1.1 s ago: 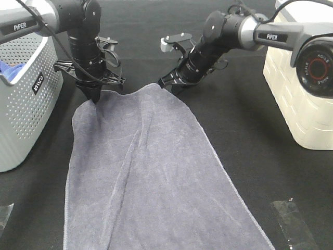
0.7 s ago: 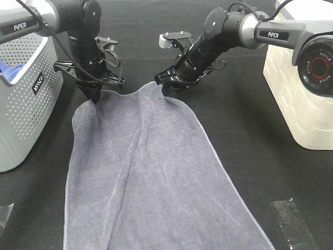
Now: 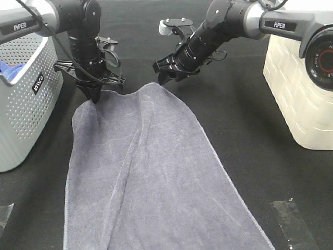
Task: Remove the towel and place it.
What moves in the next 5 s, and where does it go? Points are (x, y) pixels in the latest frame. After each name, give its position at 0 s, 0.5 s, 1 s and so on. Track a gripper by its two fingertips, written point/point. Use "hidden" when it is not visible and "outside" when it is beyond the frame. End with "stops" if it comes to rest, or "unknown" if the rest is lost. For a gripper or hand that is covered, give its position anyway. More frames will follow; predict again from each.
grey towel: (152, 183) (152, 183) (152, 183) (155, 177) (167, 166) (175, 158) (178, 155) (178, 163) stops
left gripper: (94, 103)/(97, 103) (94, 103)/(97, 103) (94, 103)/(97, 103) (97, 95)/(100, 95) (108, 77)/(111, 77) (124, 57)/(127, 56) (135, 53)/(138, 51) (137, 70)/(146, 67) (133, 51)/(146, 44) (128, 30)/(138, 23) outside
right gripper: (160, 84)/(162, 84) (162, 94)/(165, 94) (167, 96)/(170, 97) (185, 84)/(187, 85) (205, 65)/(207, 65) (211, 44)/(214, 44) (212, 38)/(214, 38) (206, 50)/(210, 58) (208, 26)/(214, 41) (219, 7)/(233, 16) (231, 9)/(263, 7)

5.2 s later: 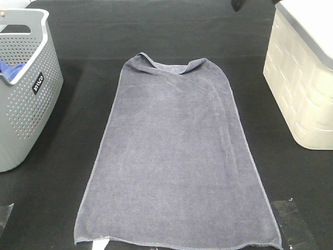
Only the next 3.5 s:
right gripper: (236, 10)/(276, 3) (261, 30)/(305, 25) (304, 101)/(332, 96) outside outside outside outside outside

